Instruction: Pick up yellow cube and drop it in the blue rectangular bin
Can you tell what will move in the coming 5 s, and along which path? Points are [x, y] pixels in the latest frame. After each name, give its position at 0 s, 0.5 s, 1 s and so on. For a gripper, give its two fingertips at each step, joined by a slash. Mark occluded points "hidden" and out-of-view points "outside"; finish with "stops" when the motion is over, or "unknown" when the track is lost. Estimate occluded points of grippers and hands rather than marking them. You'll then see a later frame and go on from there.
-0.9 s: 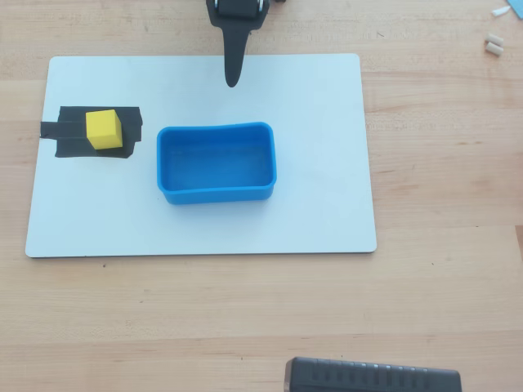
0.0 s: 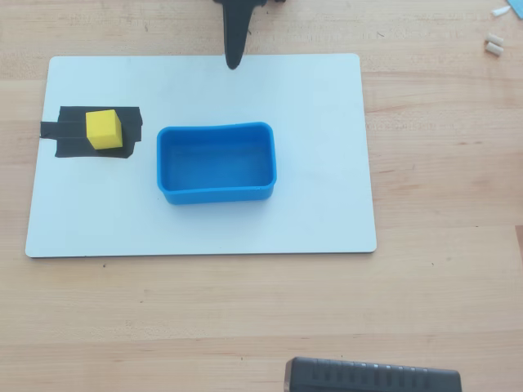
yellow cube: [104, 129] [104, 129] [104, 129] [104, 129] [104, 127] [103, 116] [122, 105] [206, 100] [199, 133] [227, 171] [227, 171]
gripper: [232, 68]/[232, 68] [189, 60]/[189, 60] [120, 94]/[120, 94] [109, 105]/[106, 141] [112, 104]/[108, 150] [115, 105]/[113, 127] [137, 94]/[134, 117] [218, 91]/[218, 114] [210, 127]/[210, 146] [211, 126]/[210, 157] [238, 70]/[238, 70]

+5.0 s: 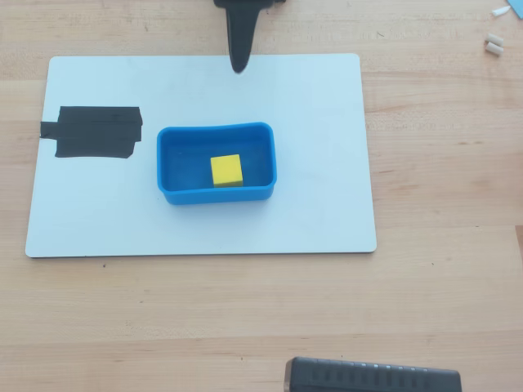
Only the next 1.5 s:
gripper: [238, 70]/[238, 70] [235, 82]/[235, 82] [241, 85]/[241, 85] [241, 85]/[241, 85]

